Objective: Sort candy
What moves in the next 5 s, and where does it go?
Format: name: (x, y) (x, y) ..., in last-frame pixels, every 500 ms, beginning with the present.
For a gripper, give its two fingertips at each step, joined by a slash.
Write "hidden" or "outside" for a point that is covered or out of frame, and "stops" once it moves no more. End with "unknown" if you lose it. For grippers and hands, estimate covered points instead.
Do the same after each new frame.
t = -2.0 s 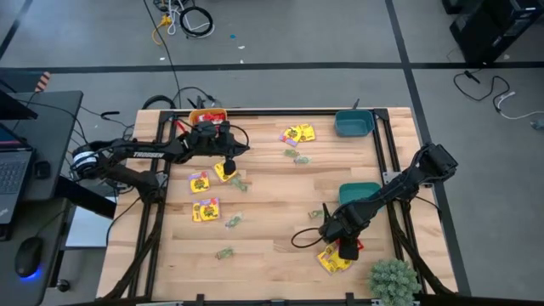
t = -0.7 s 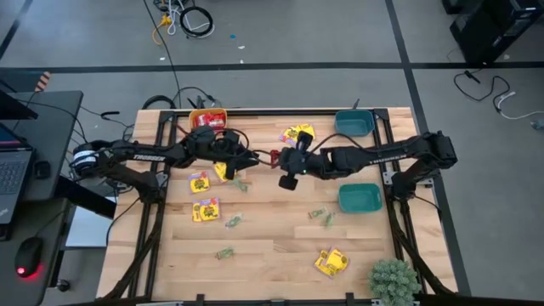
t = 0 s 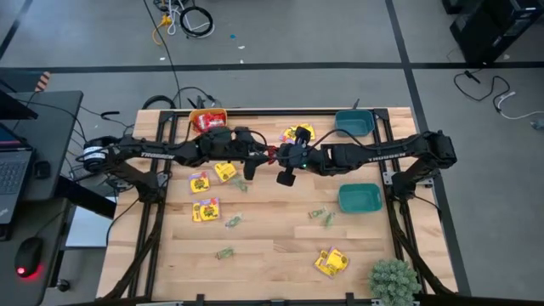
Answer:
red candy packet: (272, 154) (258, 144) (232, 125) (218, 118) (212, 119) (208, 120) (208, 120) (209, 120) hidden hidden (209, 120)
robot's left gripper: (271, 148)/(273, 157) (270, 149)/(270, 149) (234, 127)/(234, 127) (207, 120)/(207, 120) (202, 120)/(205, 121) (194, 113)/(202, 116) (191, 114)/(199, 118) (207, 123)/(208, 124) (210, 114)/(210, 114) (230, 121)/(230, 121) (234, 135)/(235, 135)
robot's right gripper: (276, 150)/(276, 150) (276, 151)/(277, 149) (284, 146)/(288, 138) (284, 148)/(288, 139) (284, 147)/(288, 139) (283, 148)/(288, 139) (284, 148)/(288, 139) (282, 152)/(284, 147) (286, 145)/(287, 144) (291, 146)/(295, 141) (290, 149)/(294, 142)

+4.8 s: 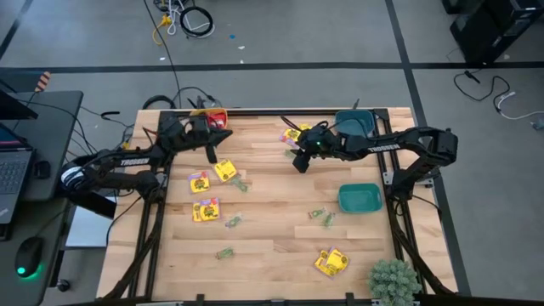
green wrapped candy: (292, 153) hidden hidden (308, 150) hidden hidden hidden hidden hidden hidden hidden
robot's right gripper: (291, 150)/(295, 144) (282, 147)/(286, 140) (288, 154)/(291, 147) (291, 151)/(291, 150) (330, 124)/(330, 124) (339, 124)/(340, 124) (336, 124)/(341, 123) (307, 141)/(312, 135) (301, 163)/(303, 155) (302, 157)/(303, 156) (327, 125)/(327, 125)

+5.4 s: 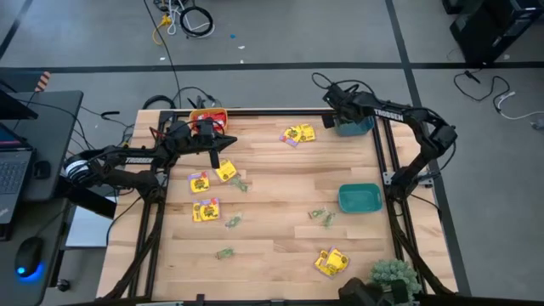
green wrapped candy: (241, 185) (241, 185) (241, 185) (241, 185) (241, 185) (241, 185) (244, 182) (253, 175) (263, 168) (266, 166) hidden
teal plastic bin: (354, 122) (350, 122) (334, 122) stops
robot's left gripper: (237, 139)/(237, 139) (237, 138)/(237, 139) (237, 138)/(237, 139) (240, 147)/(240, 148) (239, 176)/(239, 177) (238, 178)/(236, 186) (240, 177)/(240, 177) (260, 167)/(260, 167) (264, 166)/(264, 166) (266, 165)/(266, 166) (264, 154)/(264, 159)
robot's right gripper: (344, 118)/(344, 118) (333, 124)/(334, 124) (316, 122)/(317, 121) (314, 125)/(320, 121) (301, 144)/(302, 142) (293, 153)/(295, 150) (289, 157)/(291, 153) (276, 172)/(277, 167) (266, 175)/(267, 170) (269, 168)/(269, 168) (287, 144)/(287, 144)

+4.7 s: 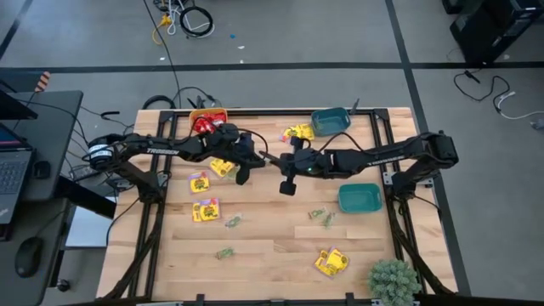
green wrapped candy: (267, 165) hidden hidden (333, 131) hidden hidden hidden hidden hidden hidden hidden
robot's left gripper: (266, 163)/(266, 165) (261, 152)/(261, 158) (256, 155)/(256, 161) (254, 156)/(255, 162) (251, 158)/(252, 164) (249, 159)/(250, 165) (248, 159)/(248, 165) (242, 164)/(242, 170) (232, 172)/(233, 178) (228, 168)/(230, 176) (233, 170)/(233, 171)
robot's right gripper: (271, 162)/(271, 162) (303, 129)/(303, 129) (323, 119)/(323, 119) (325, 120)/(325, 120) (326, 123)/(328, 123) (319, 122)/(321, 121) (317, 128)/(317, 128) (321, 124)/(324, 122) (317, 128)/(318, 126) (313, 130)/(315, 127) (307, 136)/(309, 134)

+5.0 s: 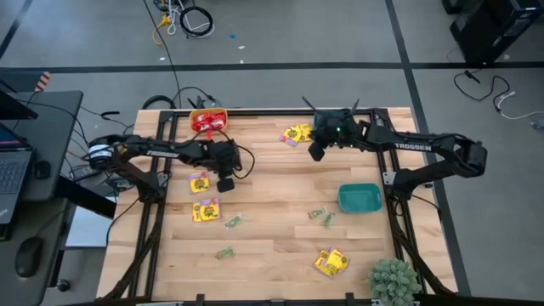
green wrapped candy: hidden (265, 168) (274, 165) (281, 163) (292, 157) (311, 145) (330, 132) (331, 127) hidden hidden hidden
robot's left gripper: (233, 170)/(233, 171) (265, 168)/(265, 168) (274, 166)/(274, 166) (285, 165)/(285, 165) (287, 162)/(287, 162) (279, 150)/(280, 155) (274, 158)/(274, 159) (267, 165)/(267, 165) (252, 176)/(252, 176) (233, 192)/(233, 192) (234, 201)/(234, 208)
robot's right gripper: (307, 136)/(309, 134) (288, 158)/(289, 152) (285, 159)/(287, 151) (285, 163)/(285, 155) (285, 158)/(285, 158) (294, 128)/(294, 128) (327, 114)/(327, 114) (322, 116)/(324, 116) (326, 122)/(330, 120) (314, 137)/(315, 136) (306, 143)/(307, 143)

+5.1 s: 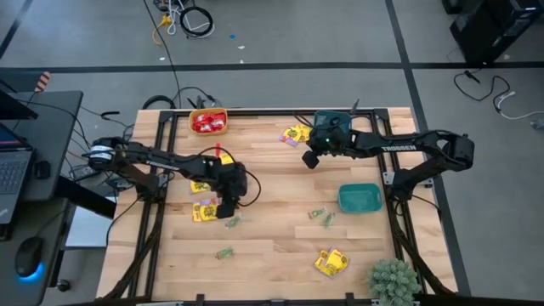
green wrapped candy: (234, 221) (234, 220) (244, 202) (264, 171) (273, 162) (275, 162) hidden hidden hidden hidden (326, 124)
robot's left gripper: (239, 201)/(238, 209) (241, 213)/(239, 219) (248, 199)/(247, 199) (265, 164)/(265, 164) (271, 155)/(271, 155) (272, 152)/(272, 153) (271, 139)/(271, 145) (263, 145)/(263, 145) (259, 150)/(259, 150) (257, 164)/(257, 164) (254, 171)/(254, 171)
robot's right gripper: (306, 143)/(306, 143) (305, 144)/(306, 143) (305, 142)/(305, 142) (289, 151)/(290, 149) (278, 166)/(280, 156) (279, 159)/(279, 159) (298, 131)/(298, 131) (329, 117)/(329, 117) (325, 120)/(327, 119) (320, 130)/(326, 124) (319, 199)/(319, 187)

